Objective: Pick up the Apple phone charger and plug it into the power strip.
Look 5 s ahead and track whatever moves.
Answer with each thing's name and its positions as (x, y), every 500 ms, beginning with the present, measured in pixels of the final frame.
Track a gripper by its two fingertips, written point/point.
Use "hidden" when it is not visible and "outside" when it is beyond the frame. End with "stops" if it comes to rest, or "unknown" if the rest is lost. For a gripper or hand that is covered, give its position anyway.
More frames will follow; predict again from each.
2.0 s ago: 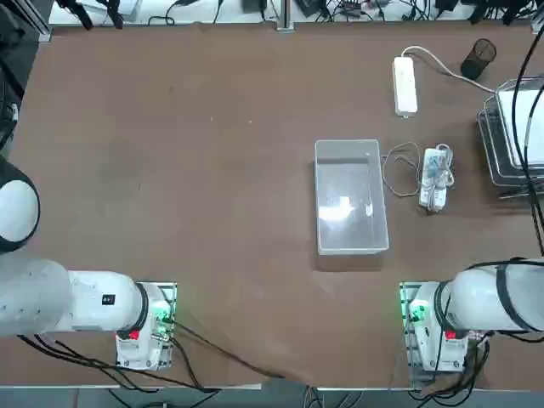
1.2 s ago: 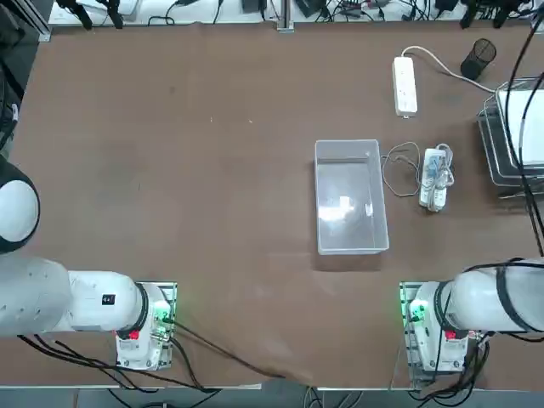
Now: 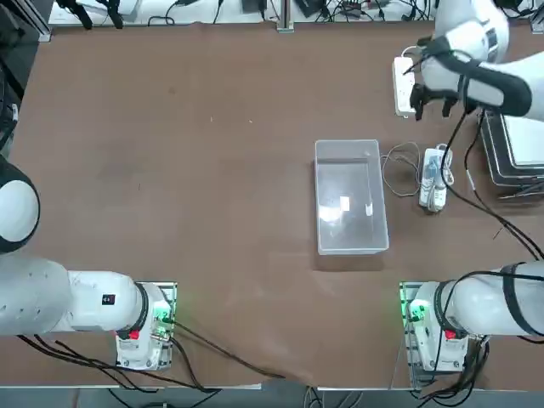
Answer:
light blue phone charger with white cable: (433, 166) (433, 166) (433, 166) (433, 166) (433, 166) (433, 166) (433, 165) (433, 164) (433, 163) (434, 150) (429, 127)
right gripper: (418, 119)/(446, 116) (416, 139)/(444, 138) (421, 147)/(447, 148) (422, 155)/(447, 156) (420, 161)/(445, 162) (423, 165)/(442, 166) (424, 166)/(441, 167) (425, 164)/(440, 165) (426, 162)/(439, 163) (427, 148)/(441, 149) (423, 124)/(436, 126)

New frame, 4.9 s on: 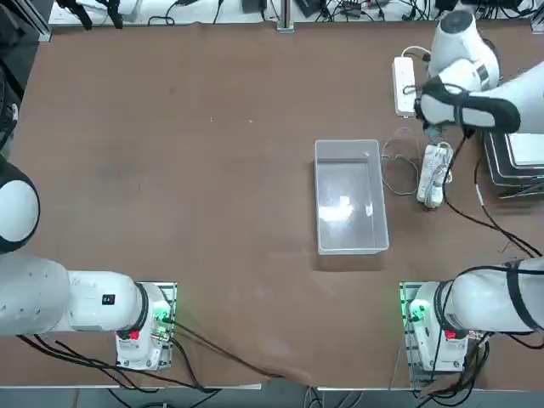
light blue phone charger with white cable: (433, 133) (420, 110) (411, 97) stops
right gripper: (426, 129)/(439, 131) (413, 110)/(427, 109) (405, 97)/(418, 95) (405, 96)/(419, 94) (403, 94)/(416, 92) (402, 95)/(415, 93) stops

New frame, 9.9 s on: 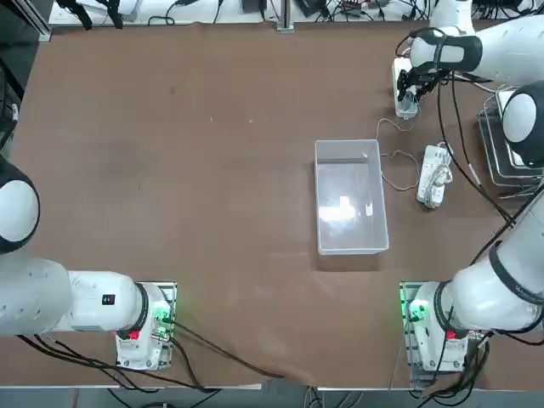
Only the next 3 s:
right gripper: (400, 100)/(418, 100) (409, 81)/(430, 81) (419, 62)/(442, 62) (433, 44)/(459, 43) (449, 29)/(479, 28) (461, 22)/(493, 22) (466, 21)/(499, 22)

